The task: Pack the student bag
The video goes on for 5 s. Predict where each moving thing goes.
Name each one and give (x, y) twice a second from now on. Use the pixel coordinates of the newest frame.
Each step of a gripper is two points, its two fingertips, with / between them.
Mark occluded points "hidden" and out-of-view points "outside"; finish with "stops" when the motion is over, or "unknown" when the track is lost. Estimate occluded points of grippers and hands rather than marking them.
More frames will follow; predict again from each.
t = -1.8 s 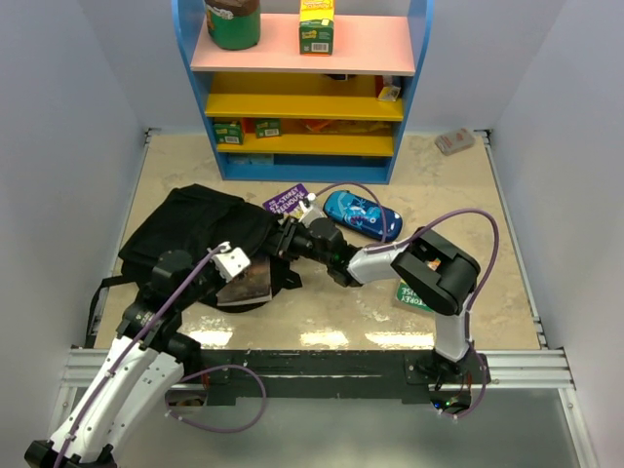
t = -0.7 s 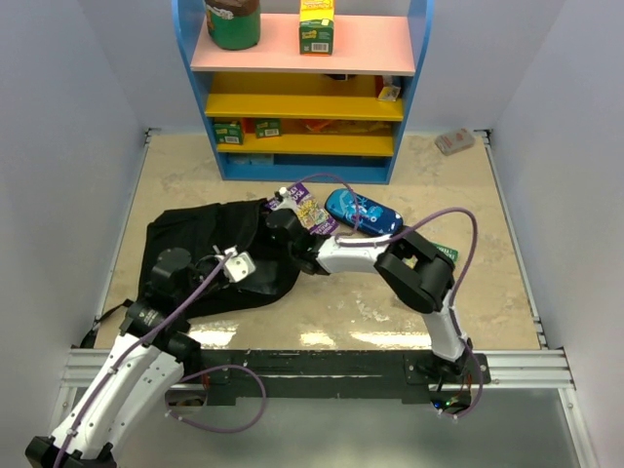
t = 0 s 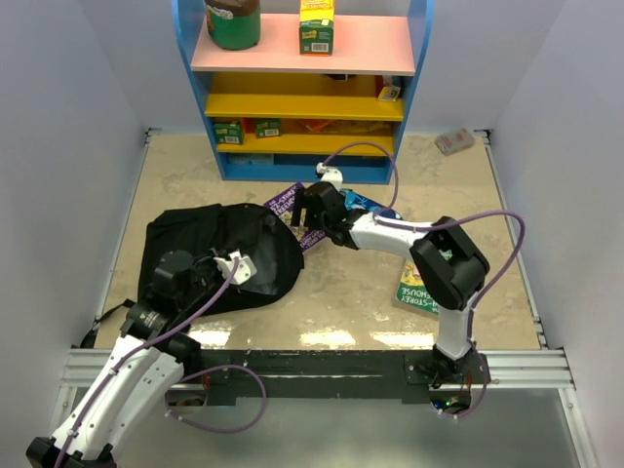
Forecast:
black backpack: (218, 256) (218, 256) (218, 256) (198, 260) (192, 261) (192, 261) (192, 261) (194, 260) (195, 258) (193, 257) (191, 254)
purple paperback book: (299, 218) (299, 218) (299, 220) (293, 253) (292, 266) (293, 268) (293, 273) (303, 276) (310, 279) (296, 280) (294, 289)
robot's right gripper: (294, 214)/(322, 216) (281, 190)/(309, 187) (288, 200)/(314, 197) (300, 238)/(312, 238) (306, 256)/(323, 258) (312, 257)/(313, 258) (309, 257)/(310, 257) (314, 249)/(315, 249) (318, 267)/(349, 273) (314, 260)/(324, 262) (309, 269)/(310, 269)

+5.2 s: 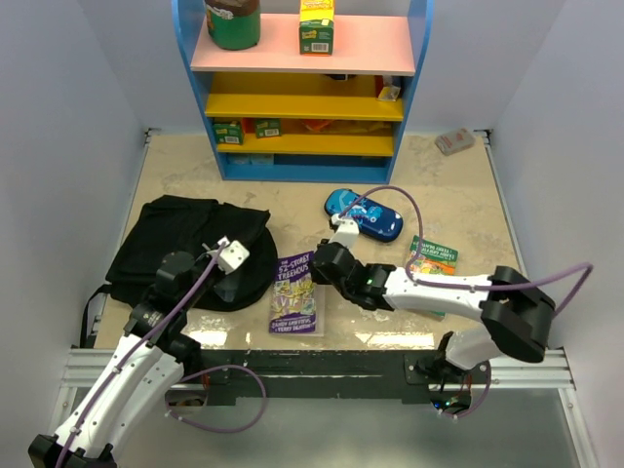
purple paperback book: (296, 293) (286, 281) (257, 275) (247, 260) (244, 251) (242, 249) (242, 249) hidden hidden hidden hidden
robot's left gripper: (221, 250)/(221, 251) (211, 242)/(212, 242) (213, 242)/(214, 242) (225, 250)/(225, 251) (228, 255)/(228, 256) (228, 255)/(229, 256) (228, 255)/(228, 256) (228, 254)/(228, 255) stops
robot's right gripper: (312, 263)/(313, 263) (302, 250)/(303, 250) (268, 244)/(269, 244) (251, 219)/(251, 220) (246, 206)/(247, 206) (243, 213)/(267, 223) (268, 249)/(278, 250) (238, 260)/(238, 260) (228, 255)/(228, 255) (232, 252)/(232, 252) (319, 197)/(350, 211)

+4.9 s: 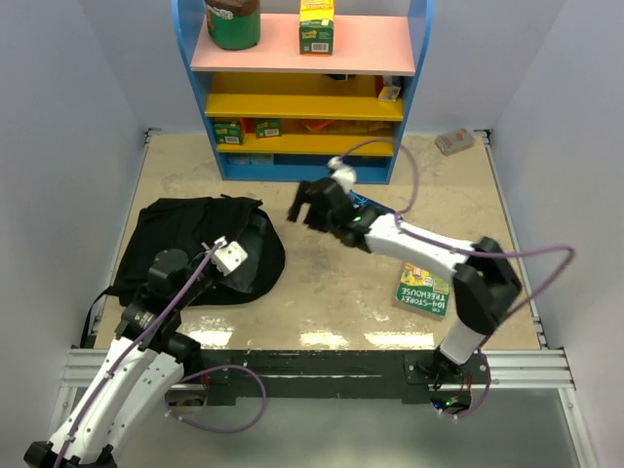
green paperback book: (427, 278) (427, 278) (427, 278) (426, 278) (353, 290) (286, 264) (264, 243) (264, 254) (265, 265) (266, 273) (266, 273)
blue pencil case: (364, 214) (364, 214) (364, 214) (364, 214) (342, 210) (333, 209) stops
robot's right gripper: (289, 213)/(320, 221) (383, 237)/(413, 251) (403, 256)/(432, 266) (409, 266)/(410, 267) (341, 276)/(343, 276) (292, 251)/(293, 251) (275, 230)/(277, 230) (252, 261)/(259, 260) (267, 256)/(296, 250) (277, 264)/(298, 262) (274, 272)/(284, 270)

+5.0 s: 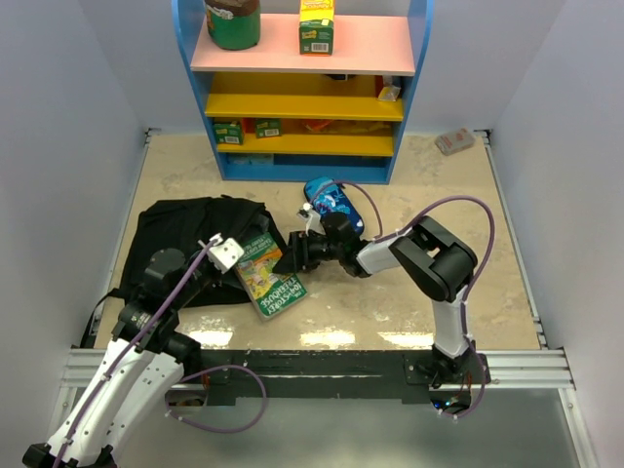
green paperback book: (266, 273) (262, 279) (262, 277) (253, 269) (239, 255) hidden hidden hidden hidden hidden hidden
robot's right gripper: (273, 271)/(284, 269) (279, 274)/(281, 274) (272, 270)/(273, 269) (260, 250)/(261, 251) (251, 239)/(254, 241) (245, 231)/(248, 234) (223, 242)/(239, 250) (242, 252)/(242, 252) (235, 254)/(250, 257) (317, 195)/(348, 201) (334, 208)/(362, 211)

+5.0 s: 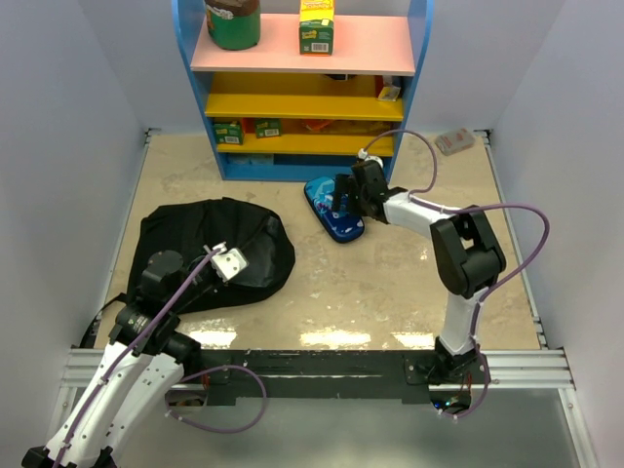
black backpack: (210, 254) (210, 254) (210, 254) (210, 254) (210, 255) (210, 255) (209, 256) (210, 256) (211, 257) (213, 257) (242, 267)
blue pencil case: (333, 209) (326, 214) (318, 220) (298, 227) (278, 234) (257, 241) (253, 245) (253, 247) (252, 248) (253, 247) (270, 282)
robot's left gripper: (233, 253)/(233, 254) (233, 253)/(234, 253) (233, 253)/(234, 253) (233, 252)/(234, 252) (234, 252)/(234, 252) (235, 253)/(235, 253) (235, 255)/(236, 256) (238, 260)/(238, 260) (238, 259)/(238, 259) (238, 259)/(238, 260) (247, 264)/(251, 274)
robot's right gripper: (334, 207)/(363, 210) (318, 218)/(340, 222) (326, 229)/(328, 229) (301, 254)/(304, 254) (295, 272)/(298, 273) (251, 251)/(260, 252) (249, 274)/(275, 271) (288, 219)/(313, 220) (273, 237)/(296, 233) (286, 233)/(287, 233) (299, 278)/(313, 275)

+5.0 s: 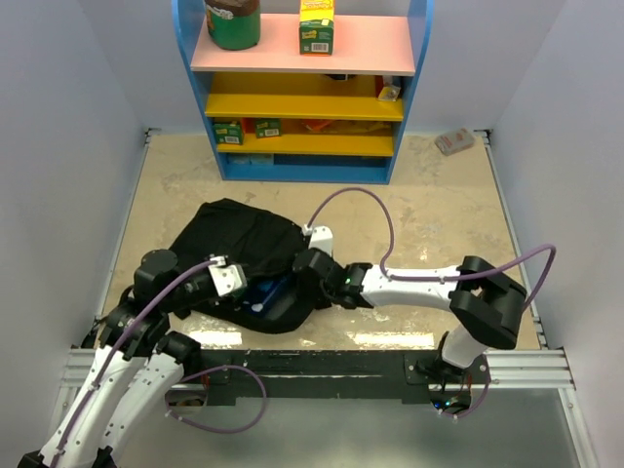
black backpack: (242, 267) (245, 268) (245, 268) (246, 268) (254, 264) (278, 254) (286, 251) stops
blue pencil case: (270, 283) hidden hidden hidden (263, 295) hidden hidden hidden hidden hidden hidden
robot's left gripper: (247, 264)/(251, 275) (237, 233)/(254, 275) (223, 222)/(245, 254) (234, 235)/(247, 261) (265, 231)/(268, 242) (295, 213)/(297, 244) (307, 241)/(305, 264) (318, 281)/(313, 303) (311, 290)/(306, 307) (310, 286)/(306, 303) (310, 240)/(312, 272)
robot's right gripper: (299, 278)/(313, 275) (316, 238)/(339, 239) (299, 252)/(319, 250) (295, 242)/(300, 241) (329, 232)/(330, 232) (343, 247)/(357, 249) (341, 242)/(347, 241) (334, 244)/(346, 242) (333, 236)/(339, 235) (338, 232)/(338, 232) (346, 237)/(346, 237)

